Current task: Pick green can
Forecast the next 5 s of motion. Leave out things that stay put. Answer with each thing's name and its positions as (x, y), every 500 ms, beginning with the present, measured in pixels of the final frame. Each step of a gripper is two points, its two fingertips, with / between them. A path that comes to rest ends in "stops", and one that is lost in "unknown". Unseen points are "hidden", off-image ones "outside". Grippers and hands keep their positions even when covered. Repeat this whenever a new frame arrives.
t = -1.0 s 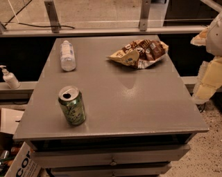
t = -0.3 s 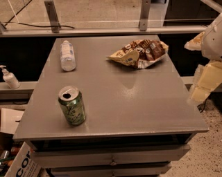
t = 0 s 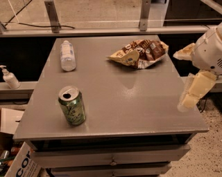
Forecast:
robot gripper: (181, 109)/(174, 56) (166, 115)/(157, 62) (149, 117)/(138, 63) (147, 117)/(138, 63) (133, 115)/(127, 62) (114, 111)/(114, 61) (96, 110)/(100, 60) (81, 110)/(87, 62) (70, 115)/(77, 69) (63, 119)/(70, 76) (56, 119)/(64, 82)

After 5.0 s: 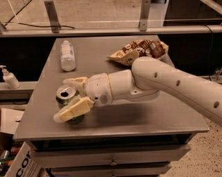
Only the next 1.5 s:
green soda can: (70, 104) (69, 102) (69, 101) (81, 85)
robot gripper: (56, 119)/(64, 82) (53, 111)/(59, 89) (55, 107)/(59, 92) (67, 89)/(71, 75)

